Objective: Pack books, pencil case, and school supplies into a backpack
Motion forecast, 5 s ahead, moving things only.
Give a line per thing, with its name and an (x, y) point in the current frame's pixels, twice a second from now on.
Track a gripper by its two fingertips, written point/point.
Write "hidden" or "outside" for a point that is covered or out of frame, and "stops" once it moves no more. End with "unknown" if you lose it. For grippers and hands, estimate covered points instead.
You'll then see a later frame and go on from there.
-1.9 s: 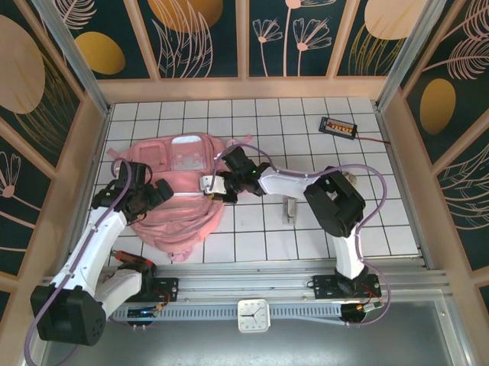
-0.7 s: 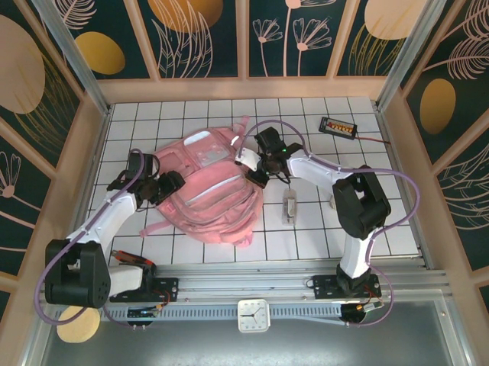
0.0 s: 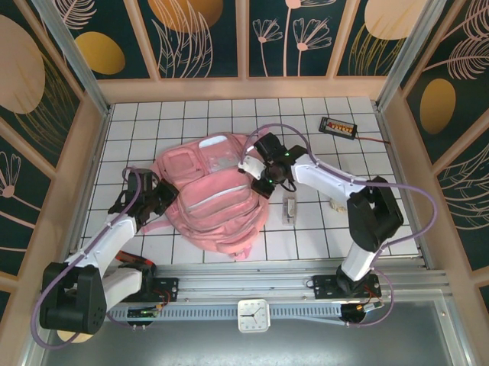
pink backpack: (212, 191) (218, 199) (214, 198) (215, 198) (216, 198) (218, 198) (222, 195) (226, 193) (226, 189) (225, 183) (225, 179)
robot's left gripper: (175, 191)/(175, 191) (170, 183)/(184, 172) (205, 167)/(219, 175) (211, 169)/(221, 178) (212, 178)/(221, 186) (219, 184)/(219, 184) (226, 180)/(226, 180) (226, 173)/(226, 173) (228, 171)/(229, 171) (235, 165)/(236, 165) (197, 144)/(223, 141)
robot's right gripper: (255, 189)/(255, 188) (260, 199)/(260, 198) (256, 195)/(256, 195) (257, 194)/(257, 194) (258, 197)/(258, 196) (261, 196)/(261, 196) (266, 198)/(266, 198) (259, 205)/(259, 205) (239, 214)/(239, 214) (217, 211)/(228, 204) (239, 187)/(252, 190)

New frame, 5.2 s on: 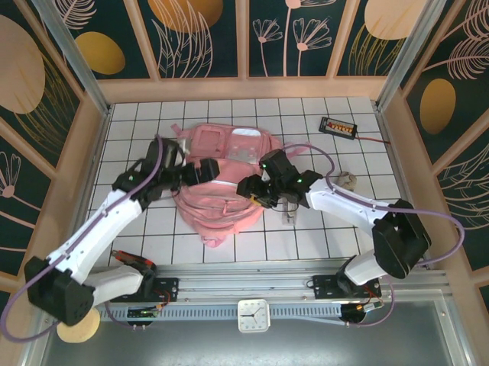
robot's left gripper: (191, 175)/(215, 167) (188, 193)/(209, 184) (189, 195)/(211, 187) (189, 197)/(212, 191) (206, 198)/(226, 195) (210, 192)/(228, 190) (221, 191)/(229, 190) (214, 191)/(215, 191) (188, 183)/(189, 183) (155, 163)/(185, 163) (198, 156)/(223, 173)
robot's right gripper: (238, 193)/(250, 198) (239, 192)/(247, 198) (237, 184)/(245, 190) (241, 177)/(241, 178) (240, 173)/(241, 174) (239, 170)/(239, 171) (238, 171)/(239, 171) (249, 170)/(249, 170) (261, 168)/(262, 169) (266, 158)/(266, 159) (254, 151)/(255, 152)

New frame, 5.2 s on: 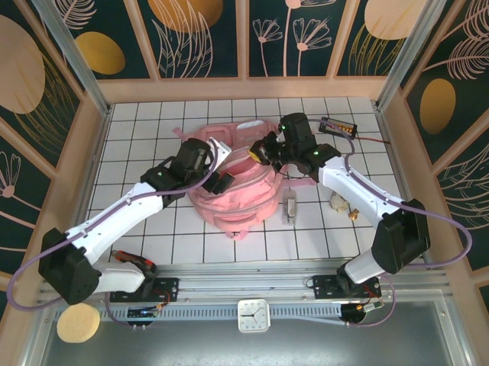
beige patterned pencil case: (343, 191) (343, 191) (343, 191) (343, 191) (343, 191) (339, 190) (334, 188) (326, 169) (273, 162) (256, 165) (248, 169)
robot's left gripper: (206, 157)/(227, 174) (223, 157)/(224, 158) (224, 153)/(225, 154) (229, 156)/(230, 156) (232, 160)/(233, 161) (232, 164)/(233, 164) (232, 165)/(233, 166) (233, 161)/(234, 161) (238, 158)/(239, 158) (229, 158)/(230, 158) (222, 156)/(223, 156)
robot's right gripper: (249, 151)/(250, 151) (251, 149)/(251, 149) (276, 136)/(296, 152) (345, 173)/(369, 190) (343, 178)/(365, 192) (330, 175)/(350, 186) (331, 179)/(342, 184) (324, 154)/(335, 162) (267, 144)/(276, 154) (249, 140)/(259, 153) (246, 142)/(257, 154)

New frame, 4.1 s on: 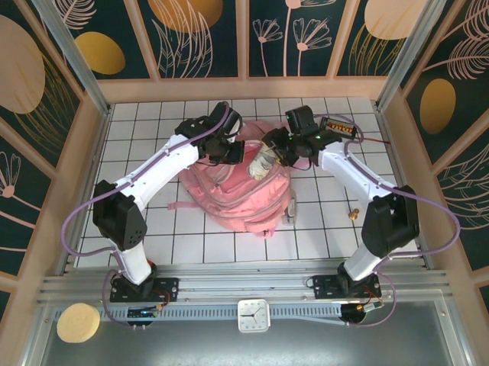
pink backpack: (237, 178) (232, 177) (227, 177) (222, 177) stops
beige patterned pencil case: (263, 161) (254, 165) (246, 170) (238, 175) (231, 175) (227, 171) stops
gray and white stapler: (290, 207) (290, 207) (290, 207) (290, 207) (290, 207) (290, 207) (290, 207) (290, 207) (290, 207) (289, 202) (274, 175)
robot's left gripper: (237, 157)/(238, 157) (228, 158)/(229, 158) (221, 156)/(222, 156) (224, 157)/(225, 157) (222, 160)/(223, 160) (223, 163)/(224, 163) (220, 163)/(221, 163) stops
robot's right gripper: (264, 144)/(274, 155) (249, 141)/(259, 153) (246, 144)/(257, 156) (238, 157)/(249, 168) (229, 153)/(242, 170) (236, 149)/(249, 165) (256, 167)/(276, 177) (285, 205)/(309, 210) (281, 204)/(302, 206) (286, 204)/(296, 205) (270, 167)/(280, 171)

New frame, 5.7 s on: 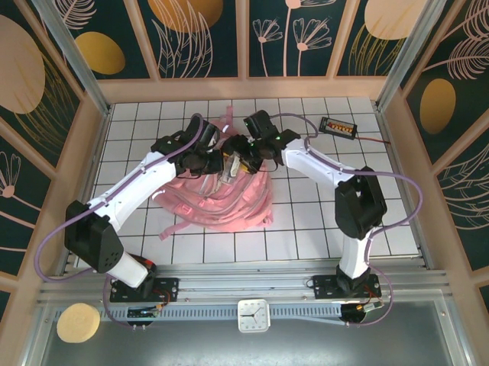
gray and white stapler: (231, 168) (234, 169) (234, 169) (230, 174) (227, 177) (228, 178) hidden hidden hidden hidden hidden
robot's left gripper: (218, 165)/(219, 165) (218, 167)/(219, 167) (220, 168)/(220, 168) (218, 166)/(219, 166) (222, 169)/(223, 168) (201, 171)/(220, 165) (183, 203)/(195, 191) (189, 194)/(198, 182) (189, 197)/(199, 185) (193, 194)/(200, 186) (199, 185)/(199, 185)
robot's right gripper: (223, 153)/(239, 165) (237, 156)/(250, 167) (237, 156)/(245, 162) (220, 159)/(227, 165) (229, 152)/(241, 163) (238, 166)/(253, 176) (215, 190)/(231, 196) (216, 191)/(232, 197) (214, 193)/(230, 200) (209, 198)/(226, 204) (206, 202)/(224, 207)

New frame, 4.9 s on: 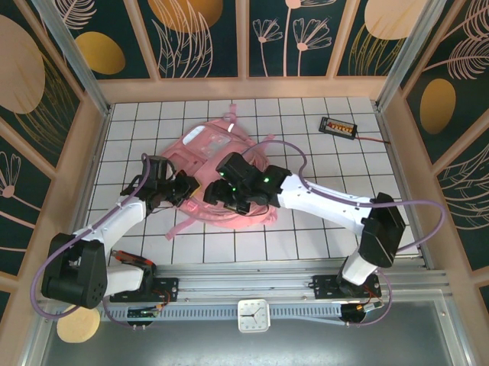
pink backpack: (219, 175) (219, 176) (218, 176) (218, 176) (218, 177) (219, 177) (220, 178) (219, 178) (219, 179) (215, 186) (212, 189)
robot's left gripper: (198, 186)/(199, 185) (200, 185)/(200, 185) (202, 184)/(203, 184) (203, 185)/(203, 184) (203, 185)/(203, 185) (201, 187)/(202, 187) (200, 187)/(200, 187) (195, 188)/(195, 188) (178, 175)/(200, 164) (205, 181)/(229, 191) (212, 195)/(226, 204)
robot's right gripper: (208, 200)/(226, 206) (210, 207)/(227, 211) (212, 199)/(226, 203) (211, 202)/(224, 205) (216, 203)/(217, 204) (223, 209)/(223, 209) (252, 190)/(252, 190) (258, 173)/(258, 173) (259, 173)/(259, 173) (246, 182)/(246, 182) (241, 189)/(241, 189)

